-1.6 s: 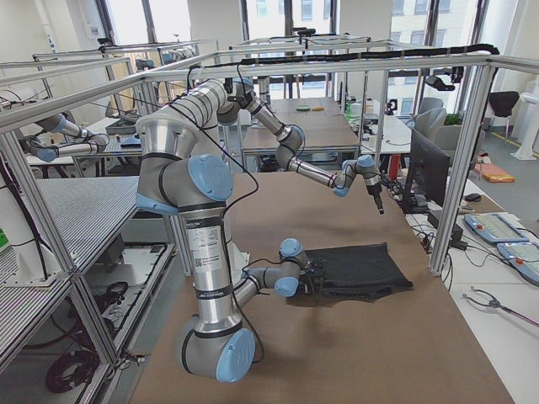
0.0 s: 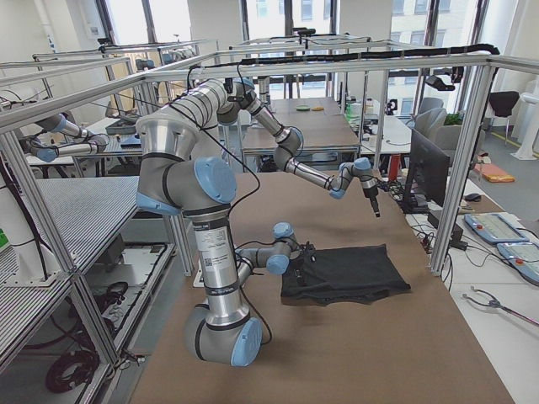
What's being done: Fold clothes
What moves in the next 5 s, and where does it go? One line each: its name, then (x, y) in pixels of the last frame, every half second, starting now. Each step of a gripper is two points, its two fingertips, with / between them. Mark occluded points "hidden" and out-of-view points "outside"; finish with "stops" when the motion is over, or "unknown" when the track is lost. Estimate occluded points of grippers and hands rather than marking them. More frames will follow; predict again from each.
black t-shirt: (345, 274) (345, 274) (345, 274) (344, 274) (344, 274) (344, 274) (344, 274) (342, 275) (337, 278) stops
left gripper: (304, 284)/(301, 285) (301, 291)/(297, 292) (298, 290)/(295, 293) (297, 289)/(293, 292) (296, 289)/(292, 292) (294, 288)/(290, 291) (292, 288)/(288, 290) (289, 289)/(286, 291) (283, 293)/(280, 295) (290, 293)/(288, 295) (319, 288)/(317, 290)

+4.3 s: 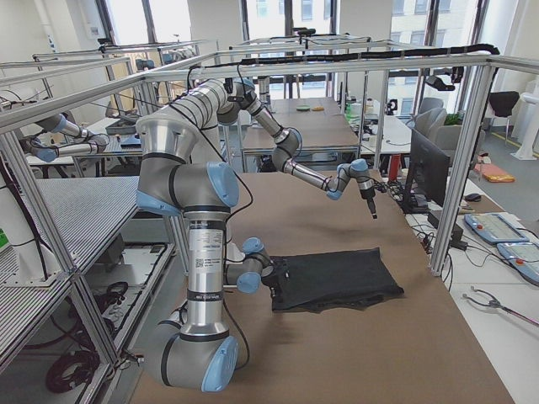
left gripper: (280, 295)/(277, 297) (309, 290)/(306, 292) (337, 286)/(334, 288) (354, 298)/(351, 300) (372, 310)/(369, 312) (386, 316)/(381, 318) (380, 299)/(377, 301) (377, 295)/(374, 296) (374, 294)/(371, 295) stops
right gripper: (374, 218)/(376, 217) (373, 219)/(376, 218) (372, 220)/(376, 220) (372, 220)/(375, 219) (371, 220)/(374, 219) (366, 220)/(370, 220) (345, 225)/(349, 224) (331, 234)/(335, 233) (319, 245)/(323, 244) (309, 255)/(313, 253) (310, 254)/(312, 253)

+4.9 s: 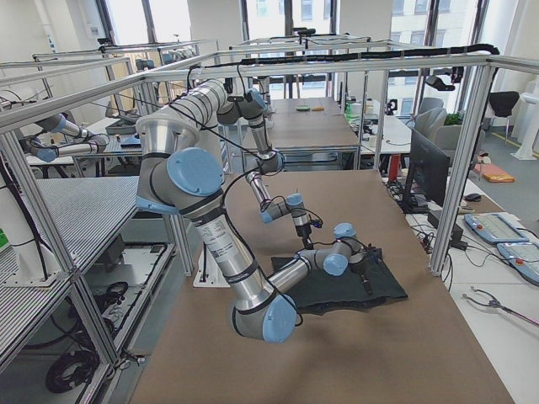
left gripper: (372, 293)/(369, 295) (371, 293)/(368, 295) (369, 292)/(366, 294) (364, 290)/(361, 292) (359, 288)/(356, 290) (355, 286)/(351, 288) (351, 284)/(348, 286) (349, 283)/(345, 284) (349, 283)/(345, 285) (348, 283)/(344, 285) (340, 282)/(335, 283)
right gripper: (310, 255)/(312, 254) (308, 249)/(311, 248) (308, 243)/(310, 242) (308, 238)/(311, 237) (309, 234)/(313, 233) (301, 233)/(307, 233) (284, 238)/(291, 237) (272, 243)/(280, 242) (272, 248)/(279, 247) stops

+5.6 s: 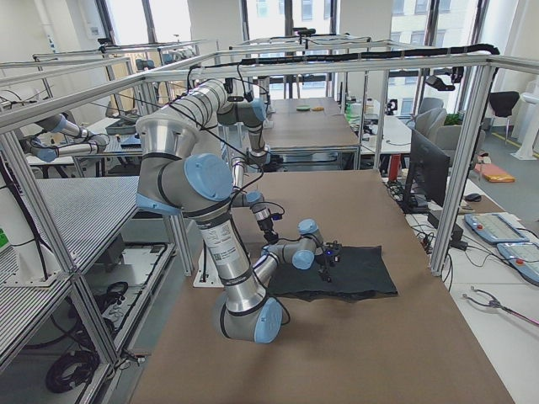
black t-shirt: (331, 273) (331, 273) (331, 273) (331, 273) (331, 273) (332, 273) (333, 273) (330, 271) (325, 269) (322, 267) (328, 267)
left gripper: (331, 280)/(324, 280) (312, 284)/(305, 284) (293, 288)/(286, 288) (276, 291)/(269, 292) (277, 293)/(270, 294) (278, 293)/(273, 294) (283, 292)/(280, 293) (282, 282)/(279, 283) (280, 269)/(276, 271) (280, 258)/(276, 260) (299, 259)/(295, 261)
right gripper: (273, 246)/(275, 245) (274, 246)/(276, 245) (275, 246)/(277, 245) (275, 247)/(278, 246) (275, 247)/(278, 246) (276, 247)/(278, 246) (277, 247)/(279, 246) (277, 238)/(280, 237) (278, 227)/(280, 226) (281, 217)/(283, 216) (305, 216)/(307, 215)

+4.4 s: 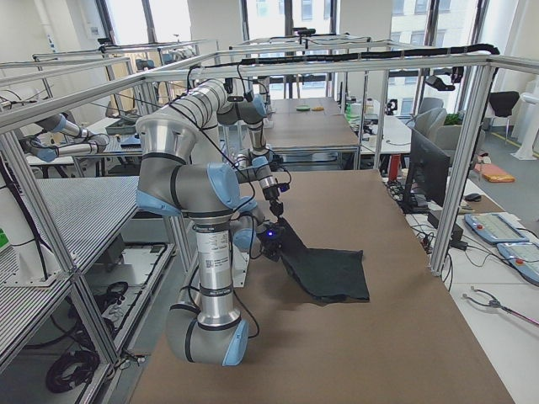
black t-shirt: (321, 267) (327, 267) (334, 267) (340, 270) (341, 271) (343, 272) (351, 276) stops
left gripper: (277, 258)/(274, 260) (296, 259)/(293, 261) (316, 259)/(312, 261) (334, 262)/(331, 263) (345, 267)/(341, 268) (356, 273)/(352, 273) (346, 265)/(339, 263) (358, 276)/(353, 276) (370, 287)/(366, 288) (405, 337)/(401, 339) outside
right gripper: (278, 217)/(280, 216) (302, 216)/(304, 215) (325, 216)/(327, 215) (342, 224)/(344, 223) (347, 227)/(350, 226) (352, 230)/(356, 228) (346, 214)/(355, 218) (347, 210)/(353, 212) (347, 206)/(351, 205) (341, 182)/(344, 181) (332, 165)/(335, 164)

